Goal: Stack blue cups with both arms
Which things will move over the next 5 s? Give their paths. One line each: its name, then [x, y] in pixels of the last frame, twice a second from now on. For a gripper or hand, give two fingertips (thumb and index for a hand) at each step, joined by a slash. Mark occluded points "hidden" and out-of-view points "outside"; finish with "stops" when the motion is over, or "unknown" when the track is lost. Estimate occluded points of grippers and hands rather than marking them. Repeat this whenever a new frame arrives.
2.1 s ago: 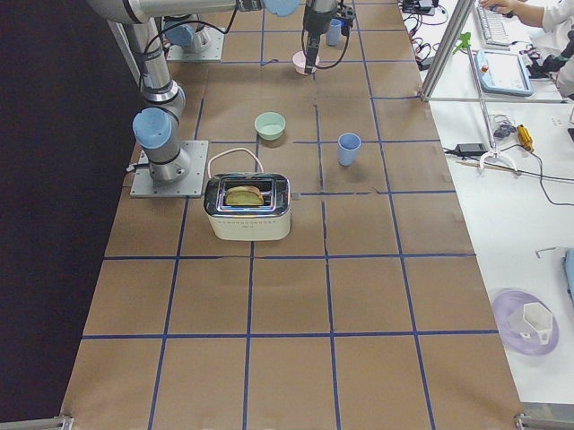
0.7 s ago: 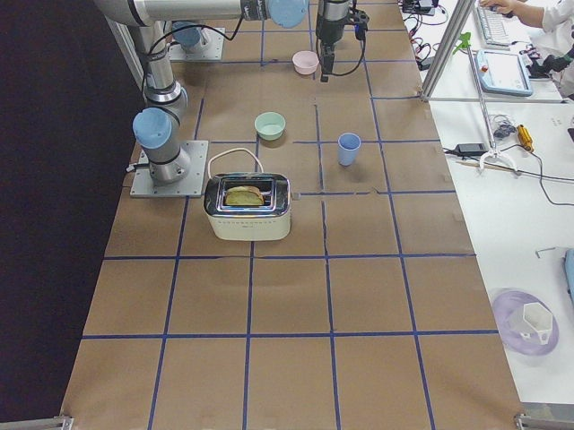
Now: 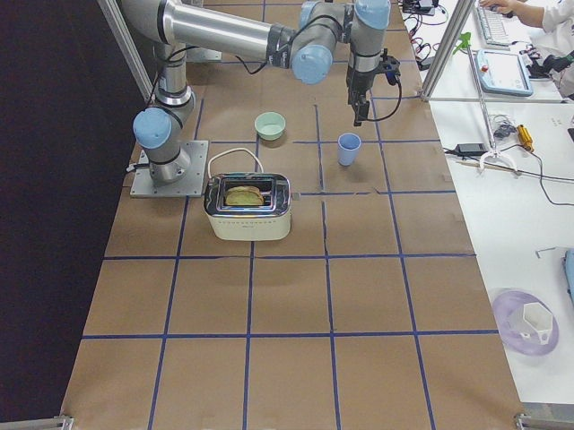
blue cup: [349, 149] [349, 149] [348, 149] [347, 150] [344, 150] [342, 149] [350, 131] [348, 112] [343, 104] [346, 102] [350, 86]
blue cup: hidden [333, 32] [333, 32] [334, 34] [342, 46] [349, 59] [348, 78] [349, 86] stops
right gripper: [358, 125]/[357, 117] [362, 147]/[361, 139] [356, 156]/[355, 146] [349, 162]/[349, 151] [347, 158]/[347, 149] [346, 152]/[346, 147] [353, 134]/[353, 128] [351, 113]/[351, 108] [346, 106]/[346, 101] [348, 104]/[348, 98] [350, 86]/[350, 82]
left gripper: outside [333, 31]/[334, 25] [333, 32]/[334, 27] [334, 35]/[335, 30] [341, 47]/[341, 42] [347, 59]/[347, 55] [347, 78]/[347, 74] [348, 85]/[348, 79] [349, 77]/[349, 70] [349, 62]/[349, 55] outside

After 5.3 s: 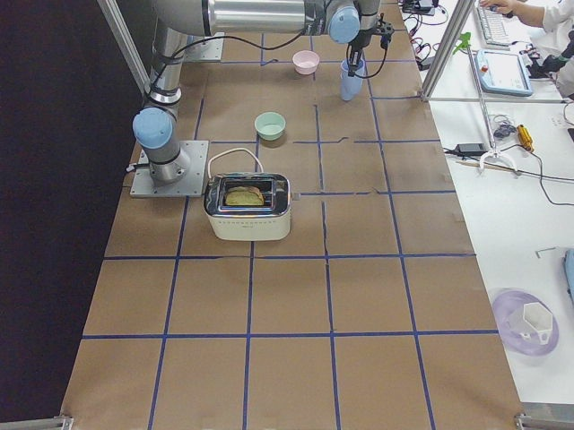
blue cup: [352, 77] [352, 66] [349, 61] [347, 62] [346, 68] [348, 72] [350, 74] stops
right gripper: [352, 76]/[352, 72] [351, 65]/[351, 61] [348, 60]/[348, 56] [347, 61]/[347, 57] [346, 67]/[346, 62] [347, 68]/[347, 63] [350, 68]/[350, 62] [352, 68]/[352, 62] [336, 68]/[336, 62] [319, 68]/[319, 62] [310, 68]/[310, 62]
human hand: [492, 9]/[480, 4] outside outside outside outside outside outside outside outside outside [512, 13]/[503, 15]

